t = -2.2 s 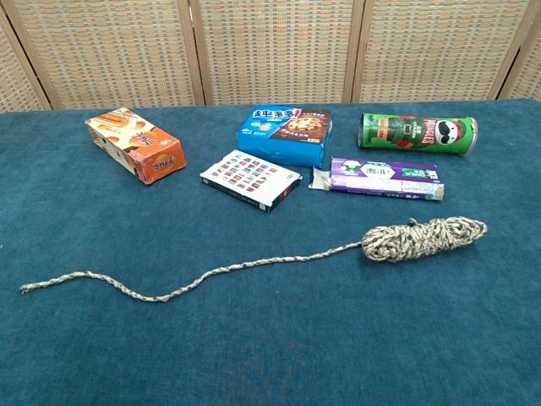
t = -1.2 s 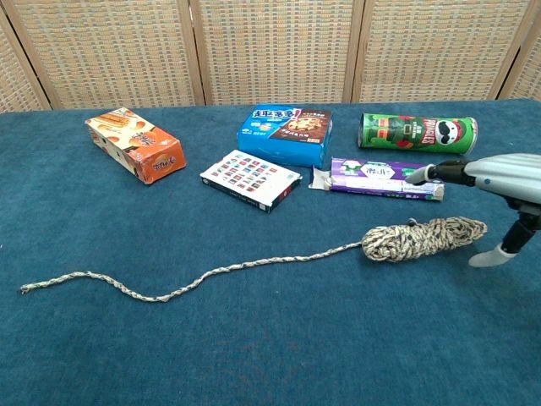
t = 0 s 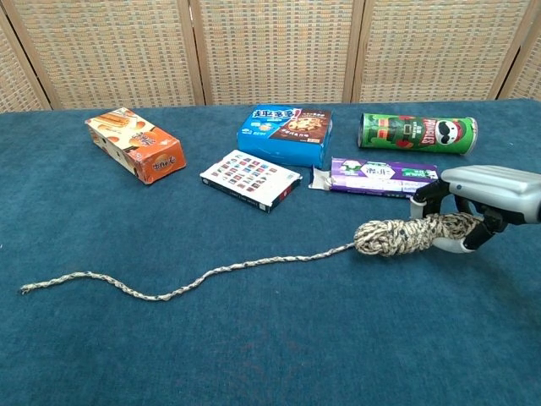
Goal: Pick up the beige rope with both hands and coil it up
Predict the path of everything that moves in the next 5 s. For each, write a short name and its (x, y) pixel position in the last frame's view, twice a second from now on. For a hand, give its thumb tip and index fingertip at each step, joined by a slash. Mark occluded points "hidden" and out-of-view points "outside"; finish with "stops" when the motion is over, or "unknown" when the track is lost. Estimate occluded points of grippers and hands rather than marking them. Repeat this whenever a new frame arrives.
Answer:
beige rope: (339, 248) (337, 238) (343, 234) (350, 231) (353, 229) (347, 232) (347, 230) (348, 229) (327, 188) (300, 138) (266, 124)
left robot hand: outside outside (47, 276)/(73, 240) (82, 282)/(98, 260) (97, 274)/(108, 266) (103, 279)/(113, 271) (105, 278)/(113, 271) (104, 273)/(109, 269) (86, 220)/(91, 217) (63, 156)/(69, 153) (62, 145)/(68, 142)
right robot hand: (434, 242)/(416, 222) (436, 227)/(419, 207) (443, 223)/(426, 202) (446, 220)/(430, 199) (446, 217)/(430, 197) (445, 221)/(428, 200) (444, 219)/(428, 198) (445, 217)/(429, 197) (413, 180)/(400, 157) (373, 135)/(363, 108) (327, 119)/(319, 94)

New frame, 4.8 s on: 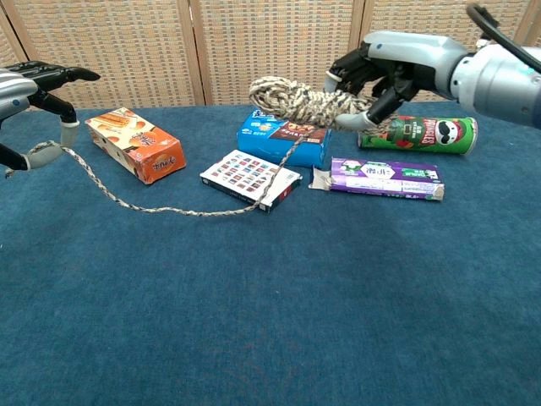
beige rope: (273, 124) (256, 125) (257, 135) (250, 126) (243, 132) (233, 148) (219, 132) (213, 78) (248, 46) (272, 42) (280, 48)
left robot hand: (61, 149)/(67, 146) (63, 139)/(70, 136) (128, 52)/(134, 47) outside outside outside outside (173, 4)/(180, 1) (161, 37)/(163, 31) (148, 89)/(151, 84) (139, 119)/(143, 114)
right robot hand: (336, 120)/(328, 94) (313, 118)/(306, 95) (308, 144)/(302, 123) (291, 141)/(286, 119) (271, 153)/(265, 130) (260, 170)/(252, 147) (249, 155)/(242, 130) (240, 97)/(238, 72) (260, 51)/(265, 28) (289, 32)/(295, 7) (305, 29)/(310, 5)

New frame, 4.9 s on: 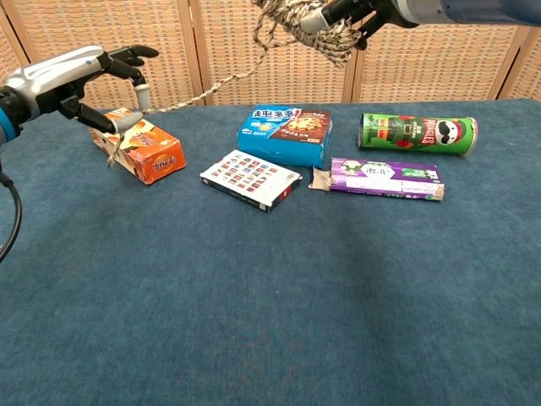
beige rope: (279, 47) (283, 56) (283, 73) (286, 83) (270, 99) (252, 113) (232, 126) (216, 96) (219, 69) (239, 58) (254, 58)
left robot hand: (140, 115)/(145, 110) (133, 135)/(139, 130) (147, 140)/(154, 134) (180, 88)/(186, 82) (227, 32)/(231, 25) outside outside (202, 14)/(203, 7) (188, 59)/(191, 52) (191, 90)/(192, 71) (172, 110)/(173, 36)
right robot hand: (302, 25)/(305, 0) (319, 47)/(327, 24) (323, 67)/(330, 45) (321, 87)/(324, 65) (298, 116)/(297, 93) (277, 137)/(273, 113) (257, 151)/(249, 124) (241, 116)/(235, 90) (243, 86)/(241, 61) (257, 69)/(259, 45) (272, 67)/(273, 43)

